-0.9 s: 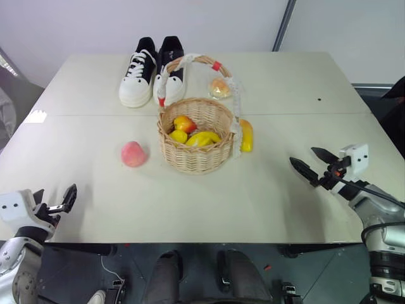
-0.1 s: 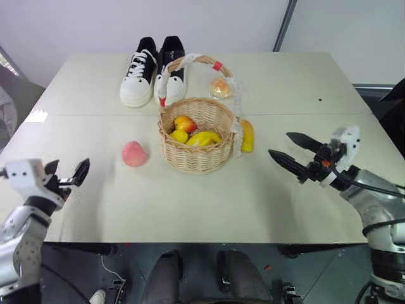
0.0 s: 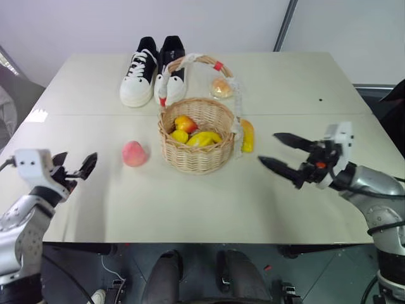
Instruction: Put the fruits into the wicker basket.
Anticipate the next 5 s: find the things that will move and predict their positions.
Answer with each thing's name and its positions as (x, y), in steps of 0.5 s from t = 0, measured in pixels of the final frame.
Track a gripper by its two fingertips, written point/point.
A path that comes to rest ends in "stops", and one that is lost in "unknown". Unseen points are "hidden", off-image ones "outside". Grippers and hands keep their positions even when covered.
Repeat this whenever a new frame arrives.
pink peach: (134, 154) (134, 154) (124, 149) (170, 122) (206, 119) (204, 119) (202, 119) (202, 119) hidden (201, 117) (210, 113)
yellow-red mango: (244, 135) (244, 135) (244, 135) (244, 135) (244, 135) (244, 135) (242, 132) (277, 130) (224, 126) (198, 126) (197, 125)
wicker basket with handle: (197, 124) (197, 124) (197, 124) (197, 124) (197, 124) (197, 124) (196, 124) (196, 124) (193, 124) (194, 123) (205, 117)
left gripper: (68, 152)/(96, 153) (118, 138)/(141, 148) (112, 142)/(133, 149) (159, 113)/(180, 125) (152, 109)/(173, 126) (142, 127)/(161, 146) (141, 132)/(159, 151) (136, 130)/(155, 149) (132, 126)/(150, 146) (134, 128)/(152, 148) (142, 131)/(160, 152)
right gripper: (258, 157)/(273, 134) (217, 177)/(228, 141) (218, 175)/(229, 141) (225, 161)/(237, 128) (248, 137)/(268, 124) (242, 133)/(259, 131) (238, 133)/(252, 133) (272, 138)/(288, 132) (224, 142)/(239, 126) (198, 138)/(214, 117) (224, 139)/(238, 118)

